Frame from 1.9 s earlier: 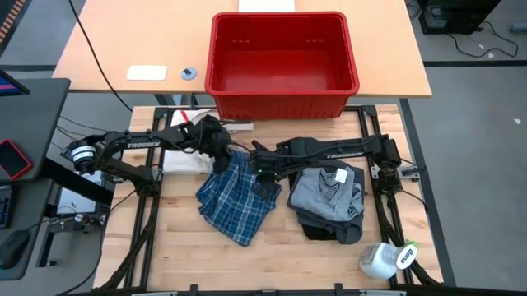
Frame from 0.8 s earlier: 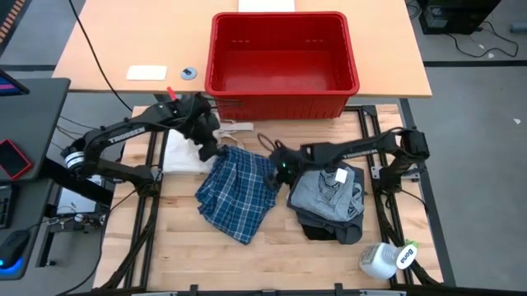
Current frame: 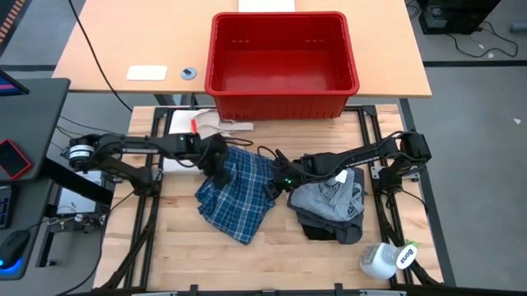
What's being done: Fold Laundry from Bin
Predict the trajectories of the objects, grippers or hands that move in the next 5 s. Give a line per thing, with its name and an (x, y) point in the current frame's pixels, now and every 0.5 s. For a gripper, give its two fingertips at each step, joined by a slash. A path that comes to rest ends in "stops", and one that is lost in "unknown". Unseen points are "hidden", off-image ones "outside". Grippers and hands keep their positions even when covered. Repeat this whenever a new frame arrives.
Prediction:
blue plaid shorts: (237, 193) (233, 192) (221, 192) stops
robot's left gripper: (224, 175)/(230, 182) (220, 178)/(220, 178) (204, 176)/(204, 177) (204, 174)/(204, 174) (205, 168)/(205, 168) (211, 169)/(211, 170) (207, 166)/(207, 167) (205, 164)/(206, 169) (204, 144)/(209, 164) (238, 182)/(240, 199) (239, 185)/(244, 201)
robot's right gripper: (266, 190)/(274, 185) (266, 194)/(273, 189) (260, 199)/(266, 192) (256, 192)/(262, 186) (248, 187)/(249, 186) (251, 205)/(251, 205) (259, 189)/(259, 188) (255, 192)/(256, 190) (254, 192)/(257, 188) (246, 184)/(248, 180) (260, 198)/(263, 195)

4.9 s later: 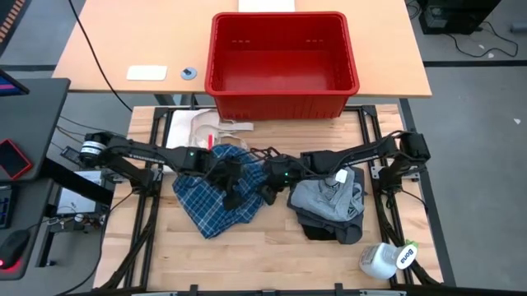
robot's left gripper: (239, 185)/(245, 202) (238, 184)/(244, 200) (236, 185)/(243, 201) (236, 188)/(243, 203) (236, 188)/(242, 204) (238, 188)/(244, 203) (237, 193)/(241, 208) (241, 193)/(247, 208) (239, 191)/(242, 197) (224, 184)/(224, 185) (224, 184)/(224, 184)
robot's right gripper: (254, 192)/(257, 188) (265, 207)/(268, 203) (259, 197)/(260, 197) (252, 199)/(252, 199) (269, 211)/(275, 205) (268, 199)/(273, 193) (259, 195)/(259, 195) (246, 193)/(246, 193) (244, 194)/(244, 194) (250, 193)/(253, 188) (249, 191)/(252, 181)

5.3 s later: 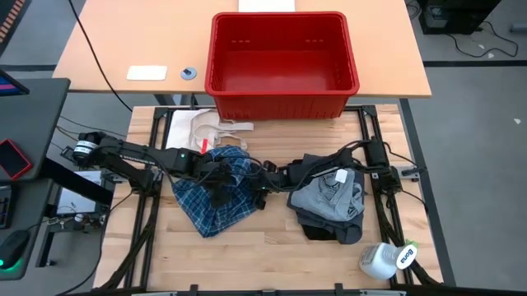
blue plaid shorts: (217, 191) (217, 190) (218, 190) (219, 191) (220, 192) (227, 201) (233, 207) (236, 209) (237, 205) (238, 191) (239, 176)
robot's left gripper: (224, 183)/(224, 184) (224, 182)/(224, 182) (226, 183)/(226, 184) (226, 183)/(227, 184) (225, 183)/(225, 184) (225, 181)/(225, 182) (229, 180)/(230, 180) (231, 179)/(231, 180) (231, 173)/(231, 173) (230, 163)/(230, 164) (228, 152)/(228, 152)
robot's right gripper: (251, 187)/(252, 183) (248, 187)/(248, 187) (238, 195)/(243, 184) (240, 197)/(244, 189) (242, 196)/(242, 195) (242, 202)/(242, 202) (247, 221)/(247, 220) (252, 227)/(251, 219) (258, 238)/(255, 225) (259, 222)/(257, 210) (270, 181)/(273, 172)

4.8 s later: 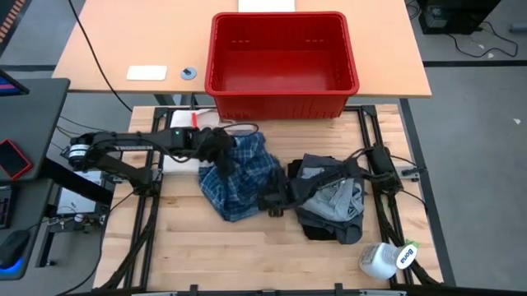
blue plaid shorts: (239, 177) (241, 174) (241, 173) (241, 173) (241, 173) (243, 175) (246, 181) (247, 186) (246, 188) (245, 188) (242, 185)
robot's right gripper: (268, 194)/(269, 183) (266, 186)/(271, 177) (270, 194)/(273, 184) (270, 190)/(273, 182) (265, 187)/(269, 179) (257, 181)/(266, 173) (259, 179)/(259, 178) (260, 188)/(260, 188) (265, 218)/(265, 217) (262, 227)/(266, 219) (263, 200)/(269, 191)

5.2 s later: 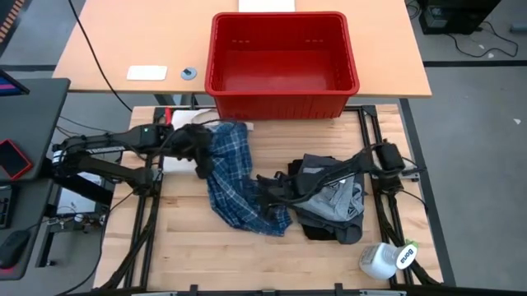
blue plaid shorts: (241, 184) (241, 187) (240, 189) (241, 194) (245, 200) (244, 201) (243, 201) (238, 202) (235, 204) stops
robot's left gripper: (215, 153)/(215, 154) (202, 145)/(202, 146) (216, 161)/(216, 162) (247, 188)/(247, 189) (256, 220)/(256, 221) (257, 218)/(253, 235) (224, 193)/(225, 214) (208, 191)/(210, 210) (206, 193)/(207, 213) (209, 183)/(212, 203) (197, 185)/(202, 203)
robot's right gripper: (262, 201)/(266, 192) (249, 191)/(252, 182) (251, 190)/(256, 183) (277, 164)/(285, 159) (285, 154)/(294, 149) (285, 158)/(293, 152) (252, 187)/(257, 179) (249, 218)/(252, 210) (273, 217)/(276, 209) (236, 183)/(240, 176) (254, 184)/(257, 177)

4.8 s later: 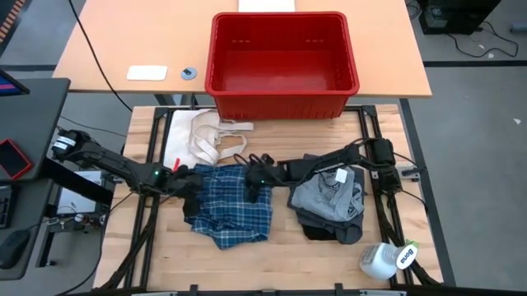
blue plaid shorts: (231, 205) (231, 205) (230, 205) (221, 207) (215, 209) (218, 208) (221, 207) (235, 204) (239, 203) (240, 203) (245, 206)
robot's left gripper: (198, 185)/(203, 203) (196, 185)/(201, 203) (218, 184)/(220, 204) (208, 193)/(209, 213) (209, 192)/(209, 214) (189, 189)/(190, 209) (188, 193)/(190, 213) (186, 194)/(189, 213) (187, 192)/(190, 210) (195, 192)/(199, 209) (216, 194)/(220, 211)
robot's right gripper: (242, 180)/(245, 174) (270, 184)/(272, 179) (231, 190)/(233, 184) (247, 208)/(248, 204) (262, 203)/(263, 199) (233, 205)/(234, 200) (224, 209)/(224, 205) (251, 203)/(252, 200) (251, 190)/(252, 187) (244, 197)/(245, 194) (247, 201)/(247, 199)

